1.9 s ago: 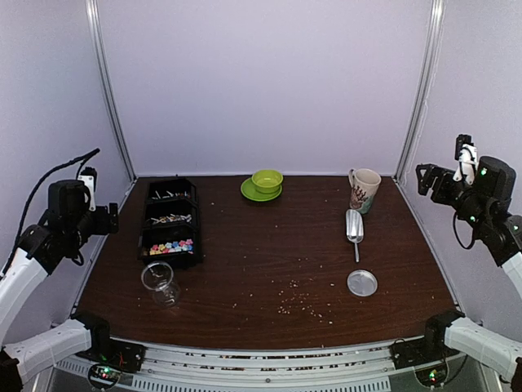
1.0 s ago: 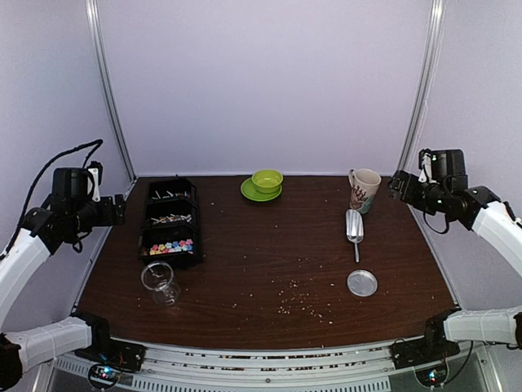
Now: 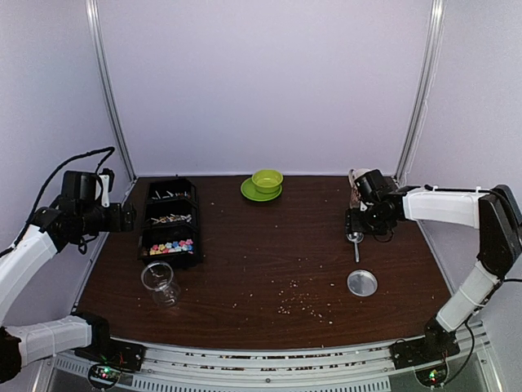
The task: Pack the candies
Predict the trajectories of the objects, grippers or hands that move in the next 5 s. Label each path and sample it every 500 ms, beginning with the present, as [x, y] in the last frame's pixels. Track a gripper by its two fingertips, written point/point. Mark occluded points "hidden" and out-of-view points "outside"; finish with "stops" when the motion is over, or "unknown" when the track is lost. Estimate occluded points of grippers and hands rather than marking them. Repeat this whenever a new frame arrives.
metal scoop: [355, 229] [355, 229] [355, 229] [354, 229] [349, 229] [319, 217] [288, 213] [260, 233] [246, 250] stops
robot's left gripper: [104, 215]/[135, 213] [105, 215]/[135, 214] [105, 215]/[135, 214] [105, 215]/[135, 214] [105, 215]/[135, 214] [115, 215]/[144, 217] [145, 215]/[166, 220] [177, 229]/[194, 236] [209, 230]/[224, 239] [223, 240]/[231, 244] [229, 244]/[230, 244]
robot's right gripper: [347, 226]/[368, 227] [347, 241]/[366, 242] [346, 247]/[361, 247] [346, 250]/[357, 250] [349, 251]/[351, 251] [331, 241]/[333, 240] [305, 235]/[307, 233] [282, 254]/[283, 251] [277, 263]/[278, 260] [272, 262]/[274, 259] [271, 261]/[272, 257]

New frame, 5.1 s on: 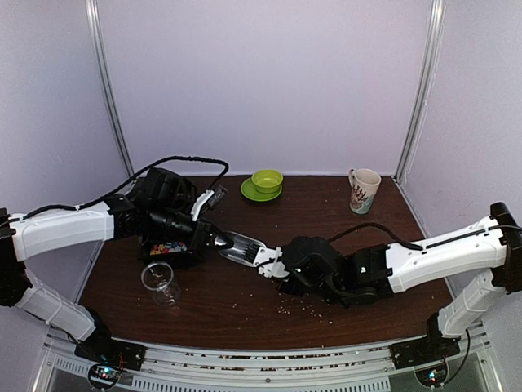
metal scoop: [243, 250] [249, 245] [253, 246] [254, 248] [255, 248] [256, 248] [258, 243] [263, 234] [270, 221] [280, 202] [281, 184]
robot's left gripper: [231, 245]/[232, 245] [236, 238]/[237, 238] [241, 242]/[241, 242] [241, 243]/[241, 243] [242, 244]/[242, 244] [243, 242]/[244, 243] [244, 242]/[245, 243] [215, 220]/[227, 226] [160, 209]/[182, 207] [139, 218]/[164, 214] [133, 235]/[154, 231]
robot's right gripper: [272, 264]/[277, 252] [278, 269]/[287, 249] [278, 259]/[282, 249] [277, 261]/[280, 252] [276, 263]/[279, 257] [278, 260]/[280, 255] [280, 259]/[281, 256] [284, 250]/[286, 247] [302, 239]/[304, 236] [304, 221]/[305, 219] [299, 197]/[301, 195]

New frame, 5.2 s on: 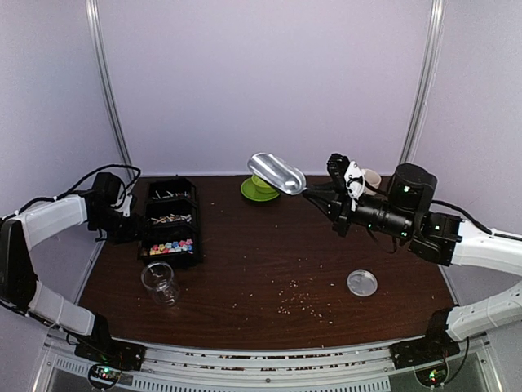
metal scoop: [280, 176] [284, 201] [291, 215] [293, 217] [293, 215] [293, 218] [302, 216] [311, 210] [313, 209] [315, 207] [316, 205]
black three-compartment candy bin: [170, 223] [172, 223] [181, 224] [195, 228] [211, 234] [236, 238] [256, 241] [261, 242] stops
colorful star candies: [171, 247] [172, 248] [178, 249] [189, 254] [201, 261] [222, 264] [241, 266] [246, 268] stops
robot's left gripper: [133, 240]/[151, 236] [142, 245]/[146, 244] [145, 243]/[148, 243] [164, 244]/[166, 244] [173, 247]/[175, 248] [194, 244]/[196, 245] [221, 246]/[225, 247] [219, 241]/[230, 245] [218, 245]/[227, 250] [224, 250]/[226, 251] [229, 253]/[231, 254]
robot's right gripper: [303, 194]/[304, 191] [308, 220]/[309, 217] [313, 234]/[314, 232] [314, 233]/[316, 231] [315, 232]/[316, 229] [308, 230]/[309, 228] [320, 228]/[321, 226] [327, 224]/[329, 222] [330, 223]/[332, 221] [331, 222]/[333, 220] [333, 219]/[335, 217]

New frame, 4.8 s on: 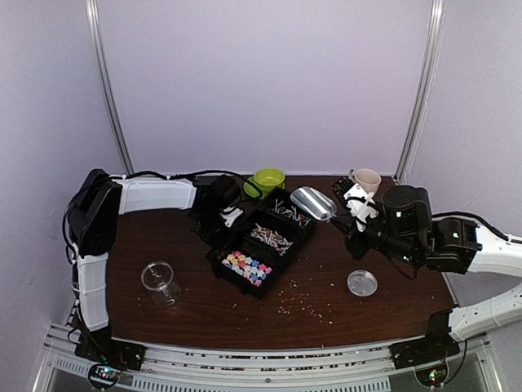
metal scoop: [316, 205] [316, 201] [315, 197] [314, 197] [302, 216] [284, 244] [272, 270] [264, 278] [251, 276] [238, 275] [228, 271]
black three-compartment candy bin: [262, 242] [268, 245] [274, 246] [276, 245] [268, 246] [255, 249] [249, 249] [245, 249] stops
colorful star candies: [247, 268] [253, 271] [263, 271] [270, 270] [258, 271] [238, 275] [230, 274] [226, 273] [225, 273] [223, 272] [219, 271]
robot's left gripper: [227, 251]/[229, 252] [233, 258]/[235, 259] [247, 268]/[249, 268] [255, 268]/[256, 267] [241, 265]/[243, 265] [223, 261]/[225, 262] [216, 257]/[218, 258] [213, 256]/[215, 256] stops
robot's right gripper: [333, 220]/[335, 218] [335, 217]/[337, 215] [334, 211]/[336, 209] [333, 212]/[334, 210] [328, 217]/[330, 215] [307, 245]/[308, 243] [291, 270]/[293, 267] [280, 276]/[281, 274] [272, 274]/[273, 272] [262, 275]/[263, 273] [251, 274]/[253, 272]

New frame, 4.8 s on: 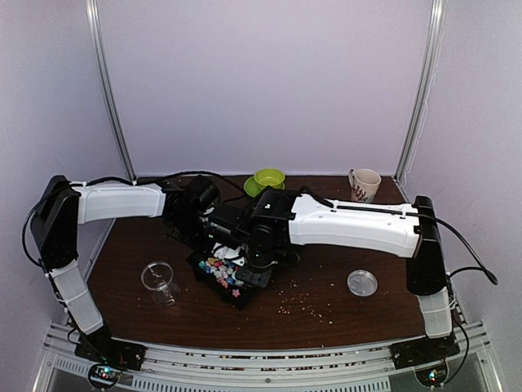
metal scoop: [231, 273] [224, 269] [219, 266] [219, 267] [223, 269] [228, 266] [252, 245] [278, 227] [290, 217] stops
black three-compartment candy bin: [244, 249] [242, 249] [241, 248] [241, 247] [241, 245] [241, 243] [238, 237] [230, 236] [217, 231] [210, 229] [202, 223]
colorful star candies: [221, 272] [217, 269] [213, 267] [212, 269] [215, 268] [224, 265] [249, 243] [275, 224] [287, 214] stops
robot's left gripper: [212, 252]/[214, 253] [209, 255]/[211, 256] [206, 254]/[207, 255] [203, 252]/[205, 253] [204, 250]/[206, 251] [204, 251]/[205, 251] [203, 243]/[205, 244] [197, 247]/[199, 247] [183, 240]/[185, 241] [178, 239]/[180, 239] [170, 235]/[172, 235]
robot's right gripper: [255, 274]/[256, 272] [245, 272]/[246, 270] [236, 273]/[237, 271] [234, 276]/[236, 274] [238, 277]/[240, 275] [246, 276]/[248, 274] [263, 264]/[265, 262] [293, 242]/[295, 241] [305, 232]/[307, 230] stops

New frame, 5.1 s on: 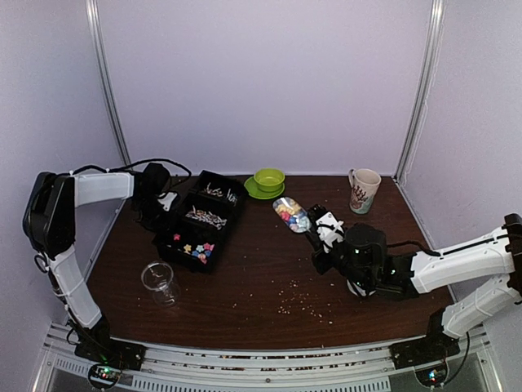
metal scoop: [294, 217] [295, 216] [295, 218] [295, 218] [297, 215] [296, 214] [297, 212] [299, 210] [310, 203] [320, 200] [322, 202]
clear plastic jar: [161, 283] [161, 283] [161, 283] [161, 283] [161, 283] [161, 284] [163, 284] [174, 281] [204, 263] [239, 243] [257, 233]
colorful star candies: [291, 214] [292, 212] [292, 215] [292, 215] [294, 212] [293, 210] [295, 209] [297, 207] [307, 200] [317, 198] [319, 199]
robot's left gripper: [170, 234]/[172, 235] [162, 226]/[173, 227] [149, 200]/[172, 204] [140, 236]/[160, 243] [139, 252]/[158, 260] [143, 264]/[159, 271] [150, 267]/[158, 271] [157, 270]/[157, 270] [183, 252]/[184, 252] [226, 229]/[227, 229] [244, 218]/[244, 218]
robot's right gripper: [307, 234]/[309, 232] [309, 233]/[311, 232] [309, 234]/[311, 233] [309, 234]/[311, 233] [311, 231]/[313, 230] [311, 231]/[313, 229] [312, 230]/[314, 229] [313, 229]/[315, 227] [321, 224]/[323, 222] [332, 220]/[335, 218] [335, 221]/[337, 220]

